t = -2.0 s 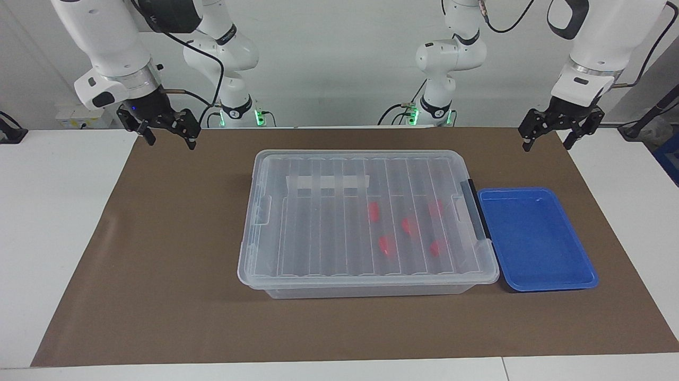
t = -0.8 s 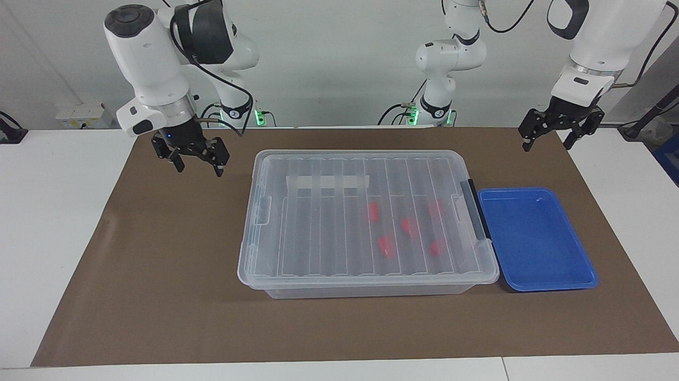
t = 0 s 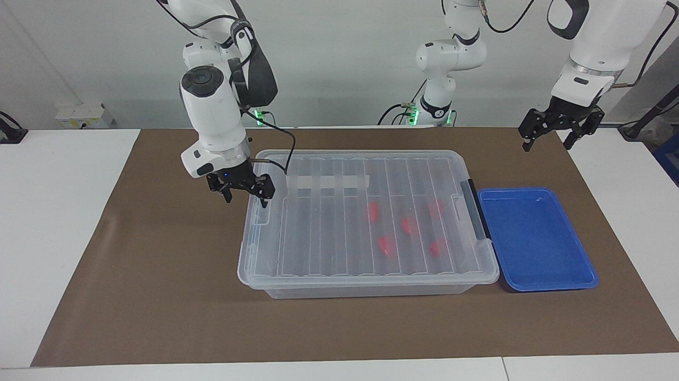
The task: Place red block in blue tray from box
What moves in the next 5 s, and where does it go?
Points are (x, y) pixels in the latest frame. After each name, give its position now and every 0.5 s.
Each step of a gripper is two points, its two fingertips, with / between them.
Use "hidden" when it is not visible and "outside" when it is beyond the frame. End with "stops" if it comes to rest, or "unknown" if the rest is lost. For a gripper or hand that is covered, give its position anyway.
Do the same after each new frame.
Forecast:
clear plastic box lid: (364, 214) (363, 214) (358, 213) (332, 214) (311, 214) (302, 214) (282, 214) (274, 214) stops
robot's left gripper: (529, 148)/(567, 146) (529, 148)/(567, 146) (529, 148)/(567, 146) (529, 148)/(567, 146) (529, 148)/(567, 146) (529, 148)/(567, 146) (529, 148)/(567, 146) (535, 147)/(572, 144) (475, 164)/(505, 154) (425, 213)/(450, 201) (409, 234)/(433, 223)
robot's right gripper: (231, 200)/(264, 205) (227, 197)/(259, 202) (217, 194)/(250, 198) (192, 199)/(226, 198) (170, 202)/(205, 198) (156, 203)/(191, 198) (139, 202)/(175, 196) (136, 202)/(172, 196) (133, 202)/(169, 196) (140, 190)/(178, 189) (171, 163)/(207, 168)

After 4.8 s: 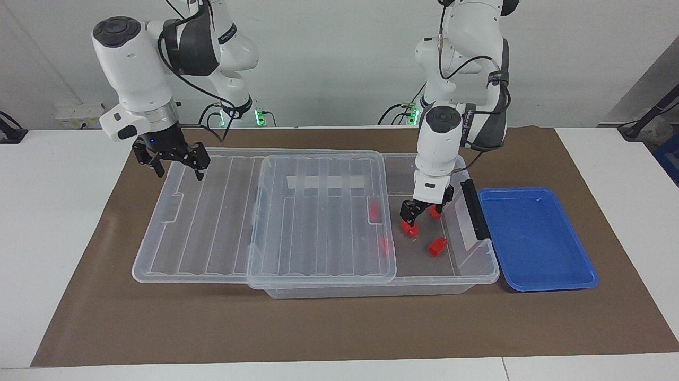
clear plastic box lid: (269, 214) (269, 214) (269, 214) (269, 214) (269, 214) (269, 214) (269, 214) (269, 214) (269, 214) (269, 214) (284, 214)
red block: (408, 226) (410, 228) (412, 230) (417, 227) (429, 223) (475, 214) (548, 215) (542, 229) (533, 227) (530, 230) (528, 230)
robot's left gripper: (412, 225)/(437, 213) (408, 237)/(433, 226) (407, 236)/(431, 226) (405, 234)/(417, 227) (428, 228)/(437, 223) (488, 194)/(499, 189) (554, 218)/(566, 218) (528, 230)/(539, 231) (528, 227)/(539, 228) (524, 233)/(535, 234) (519, 230)/(545, 231)
robot's right gripper: (163, 175)/(200, 178) (162, 152)/(200, 157) (153, 143)/(190, 151) (151, 141)/(187, 149) (154, 143)/(190, 150) (156, 144)/(192, 151) (160, 156)/(174, 159) (142, 176)/(143, 176) (144, 187)/(144, 187) (155, 192)/(156, 192) (169, 196)/(170, 196)

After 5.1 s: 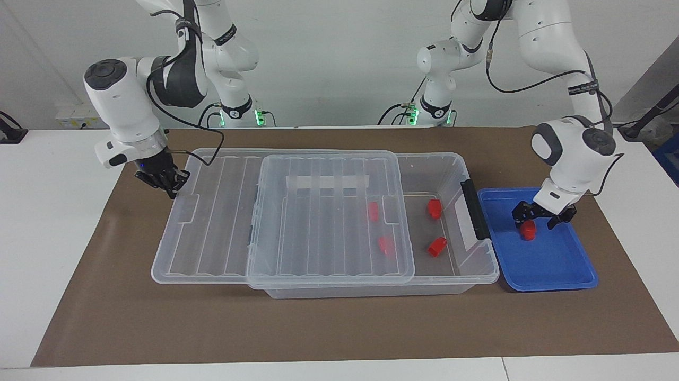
clear plastic box lid: (286, 214) (320, 214) (350, 214) (360, 214) stops
robot's left gripper: (521, 227)/(549, 228) (539, 189)/(573, 190) (536, 153)/(572, 153) (522, 148)/(558, 150) (526, 137)/(565, 138) (523, 138)/(561, 140) (518, 140)/(555, 143) stops
robot's right gripper: (174, 196)/(175, 196) (208, 193)/(208, 193) (237, 189)/(237, 189) (245, 189)/(246, 189) (245, 188)/(246, 188) (203, 179)/(214, 179) (159, 161)/(193, 166) (145, 144)/(182, 150) (153, 148)/(190, 153) (156, 146)/(193, 152) (161, 147)/(197, 152)

